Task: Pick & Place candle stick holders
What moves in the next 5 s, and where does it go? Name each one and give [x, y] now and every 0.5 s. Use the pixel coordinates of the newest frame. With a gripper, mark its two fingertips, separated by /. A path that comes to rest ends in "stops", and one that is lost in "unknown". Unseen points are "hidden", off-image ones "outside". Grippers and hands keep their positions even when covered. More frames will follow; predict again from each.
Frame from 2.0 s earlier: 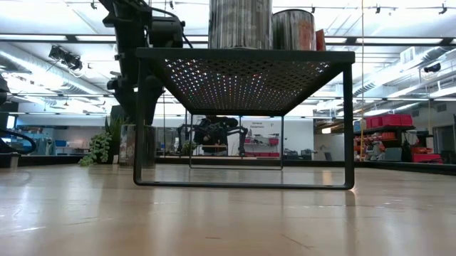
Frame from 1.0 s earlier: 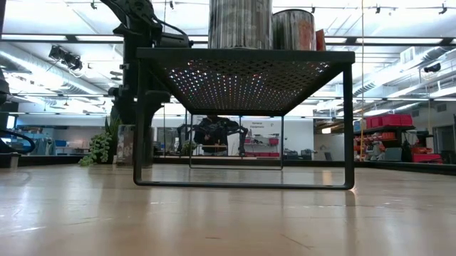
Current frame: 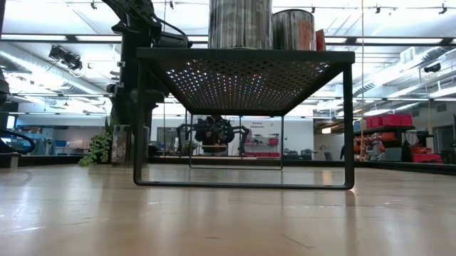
robot's left gripper: [125, 128]/[136, 134] [125, 128]/[137, 134] [126, 131]/[137, 134] [126, 128]/[138, 134] [123, 127]/[137, 135] [124, 125]/[137, 134] [128, 124]/[141, 134] [129, 126]/[144, 134] [127, 128]/[147, 135] [117, 133]/[137, 142] [132, 123]/[151, 130]

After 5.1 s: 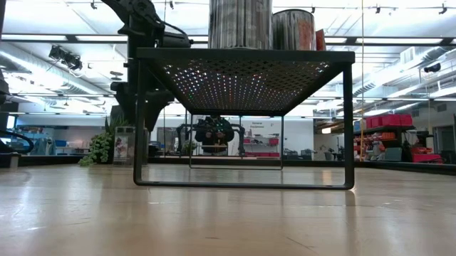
robot's left gripper: [132, 123]/[150, 130] [122, 121]/[140, 131] [115, 126]/[136, 132] [121, 128]/[143, 133] [117, 127]/[138, 133] [116, 127]/[136, 133] [119, 128]/[139, 133] [118, 128]/[139, 133] [116, 133]/[137, 139] [114, 134]/[134, 140] [117, 130]/[139, 137]

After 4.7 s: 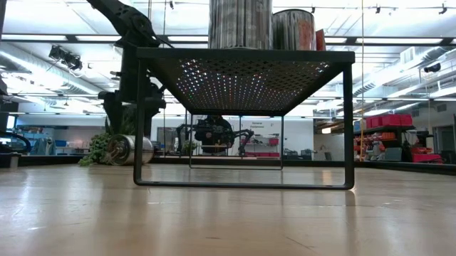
silver candle holder with brown tag: [130, 150] [133, 150] [135, 150] [136, 150] [136, 150] [136, 150] [139, 150] [142, 150] [143, 148] [136, 137] [134, 104]
robot's left gripper: [117, 132]/[138, 138] [120, 132]/[142, 137] [141, 133]/[164, 134] [161, 132]/[184, 126] [148, 134]/[169, 133] [126, 141]/[147, 144] [130, 144]/[152, 146] [127, 162]/[149, 166] [128, 162]/[147, 166] [116, 151]/[135, 154] [105, 107]/[124, 99]

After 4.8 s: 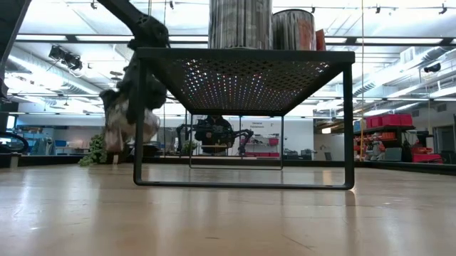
silver candle holder with brown tag: [133, 124] [136, 75] [138, 26] [141, 8] [162, 14] [173, 19] [185, 21] [190, 23] [187, 22] [197, 24] [197, 24]
ribbed silver candle holder: [241, 20] [241, 20] [241, 20] [241, 20] [241, 20] [241, 20] [247, 20] [252, 20] [250, 20] [258, 20] [258, 20]
robot's left gripper: [108, 128]/[127, 126] [118, 88]/[146, 75] [101, 24]/[140, 6] outside outside outside [147, 7]/outside [152, 11]/[208, 1] [150, 13]/[211, 1] [165, 0]/outside outside

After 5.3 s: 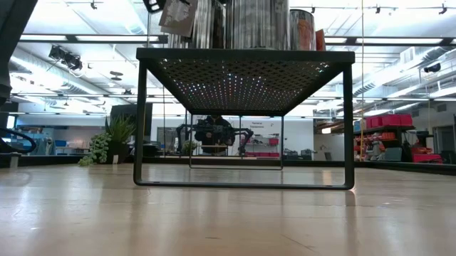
robot's left gripper: outside outside outside [133, 17]/outside [119, 79]/[122, 63] [109, 114]/[123, 102] [112, 113]/[124, 98] [126, 113]/[133, 90] [129, 75]/[126, 42] stops
robot's right gripper: outside outside outside outside/[369, 5] [366, 41]/[372, 62] [365, 90]/[374, 105] [432, 117]/[417, 144] [446, 3]/[415, 62] [389, 11]/[371, 56] stops

